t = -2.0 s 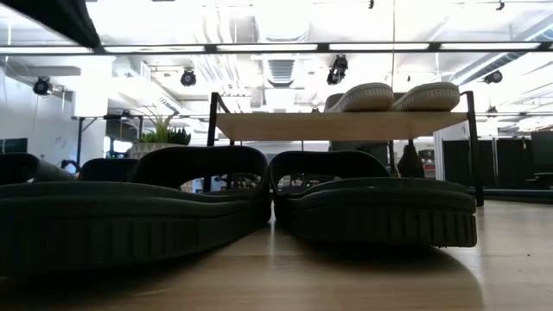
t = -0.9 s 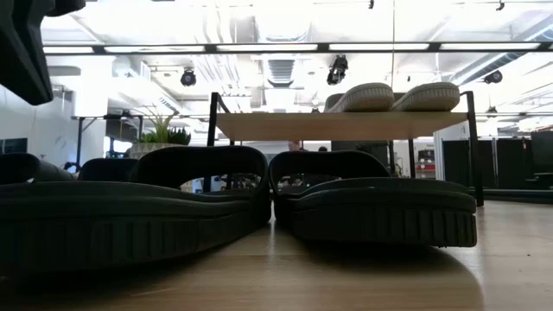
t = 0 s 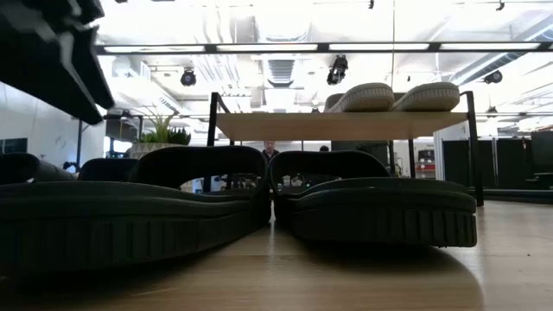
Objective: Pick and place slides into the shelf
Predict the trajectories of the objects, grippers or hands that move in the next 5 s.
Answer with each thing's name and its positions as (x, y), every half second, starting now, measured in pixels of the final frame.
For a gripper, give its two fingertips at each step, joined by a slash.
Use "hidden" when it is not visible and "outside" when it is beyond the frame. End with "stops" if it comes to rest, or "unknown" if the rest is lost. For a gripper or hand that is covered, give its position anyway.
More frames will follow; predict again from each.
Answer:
black slide sandal: (93, 187) (93, 187) (93, 187) (90, 154) (141, 66) (234, 21) (280, 68) (299, 81) (311, 86) (323, 91) (322, 91)
wooden shelf with black metal frame: (344, 140) (344, 140) (344, 140) (344, 140) (344, 140) (344, 140) (344, 140) (348, 140) (353, 139) (358, 139) (359, 139)
white slide sandal: (359, 98) (359, 98) (359, 98) (359, 98) (359, 98) (359, 98) (359, 98) (365, 98) (372, 97) (380, 97) (379, 97)
white slide sandal: (422, 98) (422, 98) (422, 98) (422, 98) (422, 98) (422, 98) (422, 98) (427, 97) (434, 97) (440, 96) (442, 96)
robot's left gripper: (109, 109)/(99, 123) (118, 141)/(112, 157) (123, 165)/(117, 183) (127, 173)/(127, 173) (134, 33)/(134, 33) outside (278, 66)/(278, 66) (293, 98)/(293, 98) (302, 88)/(305, 91) (304, 76)/(316, 86) (300, 79)/(309, 92)

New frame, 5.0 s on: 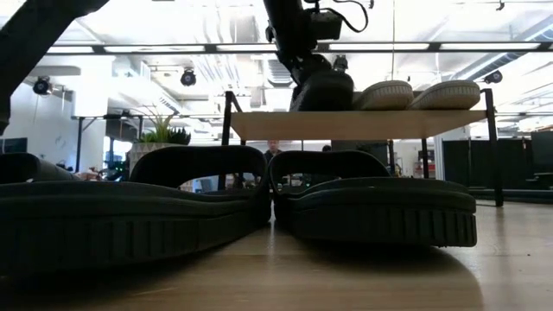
black slide sandal: (21, 181) (21, 181) (21, 181) (21, 181) (21, 181) (21, 181) (22, 178) (30, 163) (38, 149) (119, 36) (239, 24)
robot's left gripper: (300, 79)/(309, 92) (305, 81)/(315, 90) (292, 42)/(302, 43) (162, 3)/outside (13, 63)/outside outside (18, 159)/outside (28, 164)/(21, 175) (43, 169)/(43, 169) (148, 39)/(148, 39) (242, 30)/(242, 30)

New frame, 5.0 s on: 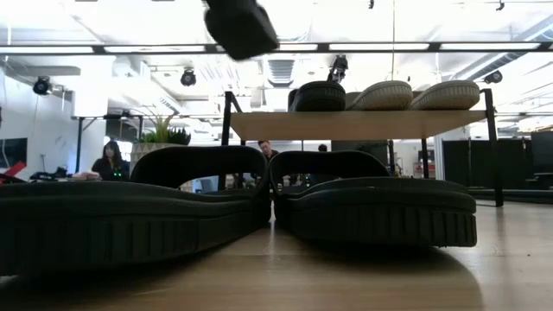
black slide sandal: (317, 97) (317, 97) (305, 98) (302, 98) (299, 98) (300, 98) (311, 98) (323, 97) (317, 97) (322, 98) (332, 97)
black slide sandal: (239, 24) (267, 71) (262, 83) (257, 86) (255, 74) (236, 87) (248, 86) (261, 82) (255, 78) (263, 81) (277, 80)
wooden shelf with black metal frame: (359, 139) (359, 139) (359, 139) (357, 139) (354, 139) (354, 139) (364, 139) (372, 138) (367, 138) (372, 138) (382, 138)
white slide sandal: (379, 97) (379, 97) (377, 97) (374, 97) (372, 97) (372, 97) (381, 96) (388, 96) (382, 96) (386, 96) (396, 96)
white slide sandal: (442, 96) (442, 96) (442, 96) (439, 96) (436, 96) (436, 96) (447, 96) (455, 95) (449, 95) (454, 95) (465, 94)
robot's left gripper: (242, 30)/(242, 30) (262, 75)/(262, 75) (251, 82)/(251, 82) (247, 89)/(247, 89) (247, 67)/(247, 67) (237, 87)/(237, 87) (259, 91)/(259, 91) (272, 80)/(272, 80) (255, 88)/(255, 88) (269, 80)/(269, 80) (273, 88)/(273, 88)

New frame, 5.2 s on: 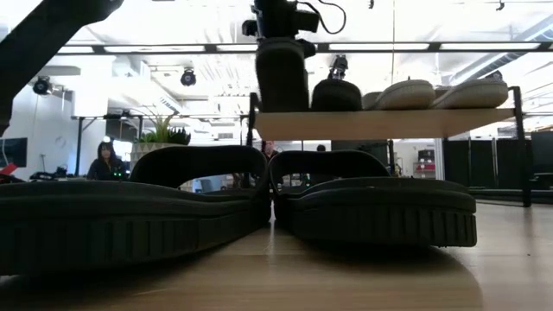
black slide sandal: (336, 96) (340, 98) (340, 98) (344, 98) (347, 97) (350, 97) (355, 97) (359, 97) stops
black slide sandal: (283, 77) (287, 79) (288, 83) (292, 85) (297, 86) (299, 88) stops
wooden shelf with black metal frame: (386, 138) (393, 138) (393, 138) (394, 138) (396, 137) (397, 137) (400, 137) (403, 137) stops
white slide sandal: (399, 96) (405, 96) (405, 96) (407, 96) (410, 95) (412, 95) (415, 95) (418, 96) stops
white slide sandal: (468, 94) (474, 94) (474, 94) (476, 94) (479, 93) (481, 93) (483, 94) (485, 94) stops
robot's left gripper: (280, 81)/(280, 81) (283, 81)/(283, 81) (284, 85)/(289, 89) (285, 87)/(295, 95) (281, 78)/(287, 84) (258, 63)/(267, 60) (244, 89)/(254, 87) (258, 104)/(266, 104) (249, 109)/(256, 110) (258, 60)/(262, 53) (266, 83)/(267, 79)

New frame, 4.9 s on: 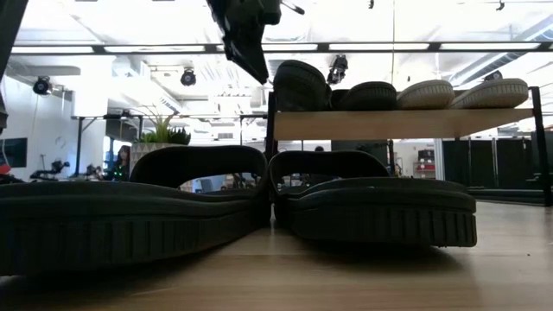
black slide sandal: (363, 97) (365, 97) (371, 97) (370, 97) (371, 97) (372, 97) (373, 97) (373, 97) (385, 98) stops
black slide sandal: (302, 87) (304, 87) (314, 89) (314, 89) (313, 89) (313, 89) (313, 89) (313, 89) (327, 91) stops
wooden shelf with black metal frame: (405, 137) (407, 137) (413, 137) (412, 137) (413, 137) (414, 137) (415, 137) (415, 137) (425, 138) stops
white slide sandal: (420, 96) (422, 96) (428, 96) (427, 96) (428, 96) (429, 96) (429, 96) (429, 96) (441, 97) stops
white slide sandal: (487, 94) (489, 94) (495, 94) (494, 94) (495, 94) (495, 95) (496, 95) (496, 95) (507, 96) stops
robot's left gripper: (262, 81)/(264, 77) (280, 86)/(283, 81) (289, 82)/(293, 76) (259, 100)/(262, 98) (273, 95)/(278, 93) (276, 105)/(279, 103) (269, 74)/(272, 70) (285, 92)/(287, 87) (276, 112)/(279, 108) (272, 45)/(275, 38) outside
robot's right gripper: outside outside outside outside outside outside outside outside outside outside (424, 11)/(438, 22)

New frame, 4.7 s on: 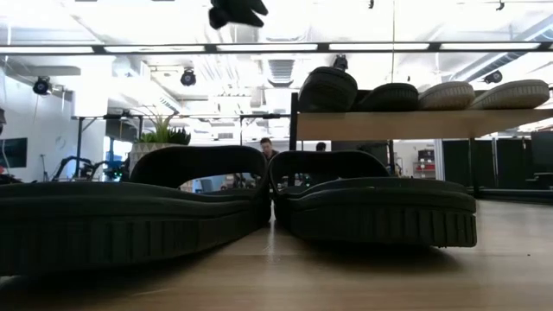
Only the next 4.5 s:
robot's left gripper: (261, 23)/(265, 14) outside (223, 1)/outside (251, 13)/outside (279, 52)/(283, 38) (273, 40)/(277, 24) (262, 51)/(266, 38) (250, 79)/(255, 68) (199, 118)/(202, 111) (184, 104)/(187, 96)
robot's right gripper: outside (437, 38)/(452, 45) (464, 35)/(464, 35) (478, 63)/(478, 63) (462, 64)/(463, 64) (478, 84)/(478, 84) (431, 70)/(431, 70) (349, 57)/(350, 57) (299, 67)/(299, 67) (307, 94)/(307, 94)

